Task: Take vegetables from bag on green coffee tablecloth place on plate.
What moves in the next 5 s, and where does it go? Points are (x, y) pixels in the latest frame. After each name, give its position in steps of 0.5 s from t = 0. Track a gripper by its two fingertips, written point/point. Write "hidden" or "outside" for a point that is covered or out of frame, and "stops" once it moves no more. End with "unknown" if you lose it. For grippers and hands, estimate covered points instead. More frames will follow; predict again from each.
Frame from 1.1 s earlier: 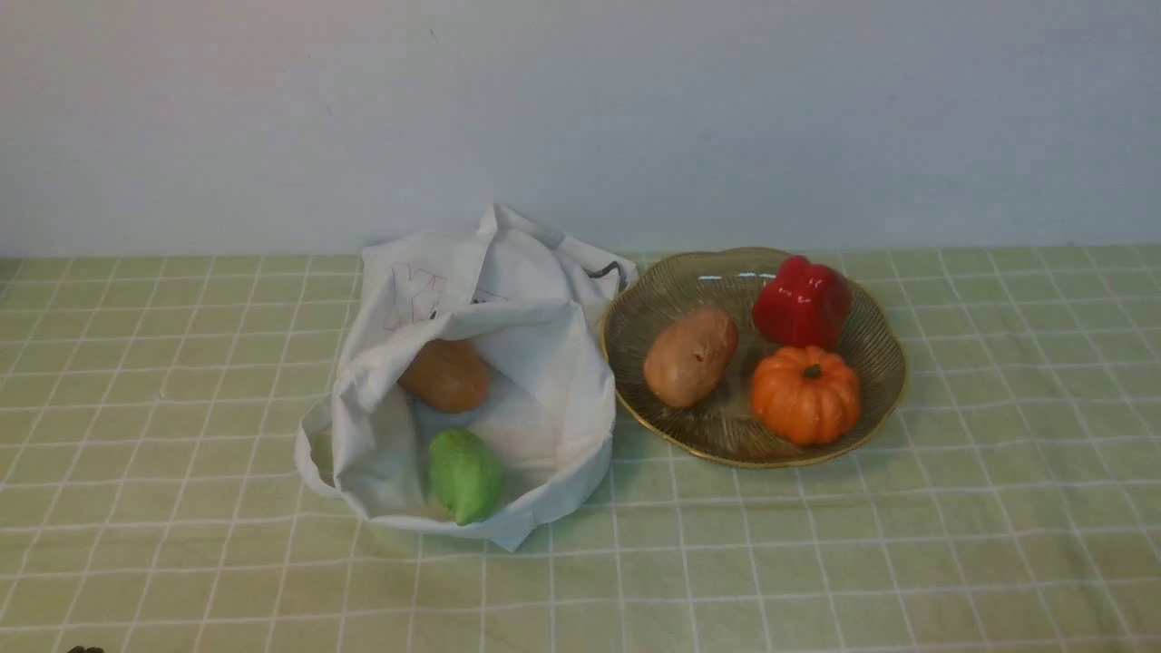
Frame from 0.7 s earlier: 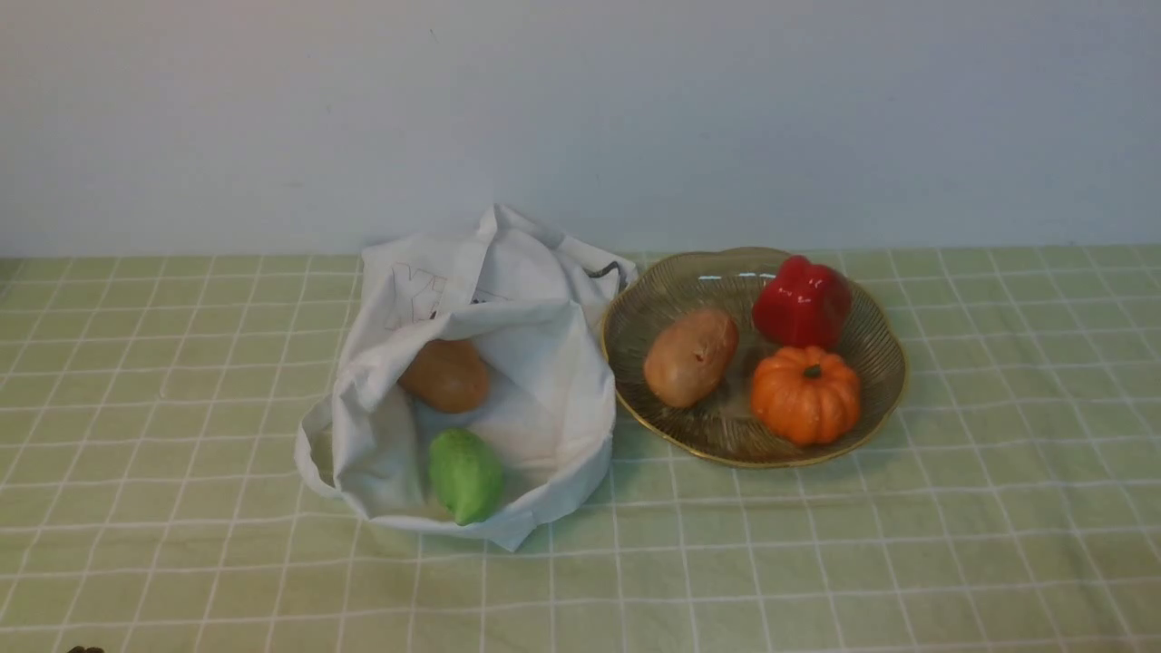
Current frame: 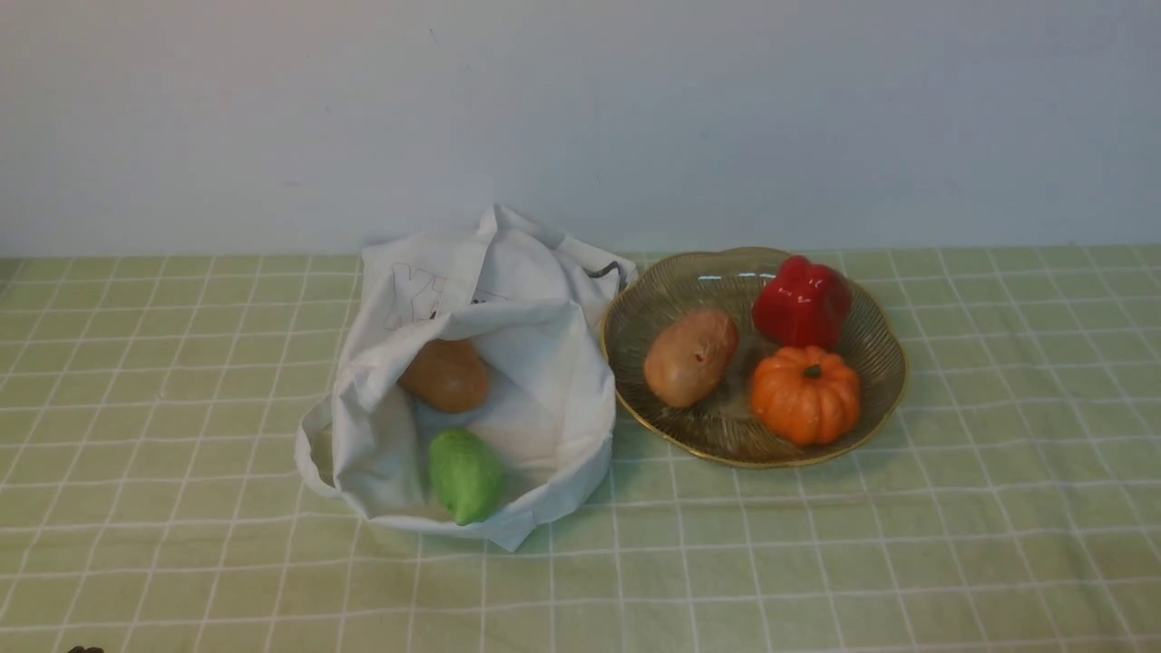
green gourd: (466, 475) (466, 475) (466, 475) (466, 475) (466, 475) (466, 475) (466, 475) (471, 473) (484, 468) (664, 376) (715, 368)
robot's left gripper: outside outside outside (212, 587)/(212, 587) (438, 483)/(438, 483) (489, 424)/(520, 432) (471, 408)/(541, 430) (449, 426)/(516, 449) (456, 460)/(506, 480) (681, 327)/(738, 337) (729, 305)/(783, 313)

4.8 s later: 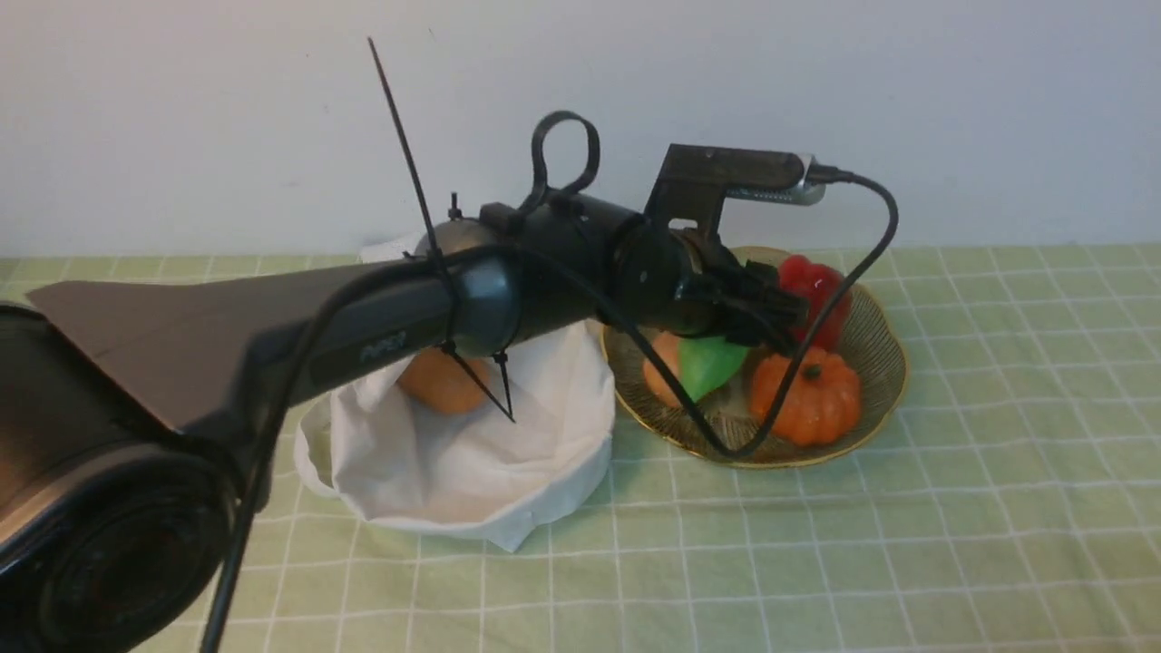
green gourd: (711, 357) (722, 388) stops
brown potato: (691, 355) (668, 341) stops
robot's left gripper: (732, 290)/(785, 298) (717, 316)/(795, 328) (665, 258)/(673, 261) (469, 523)/(469, 523) outside outside (173, 626)/(173, 626) (49, 634)/(49, 634) outside stops

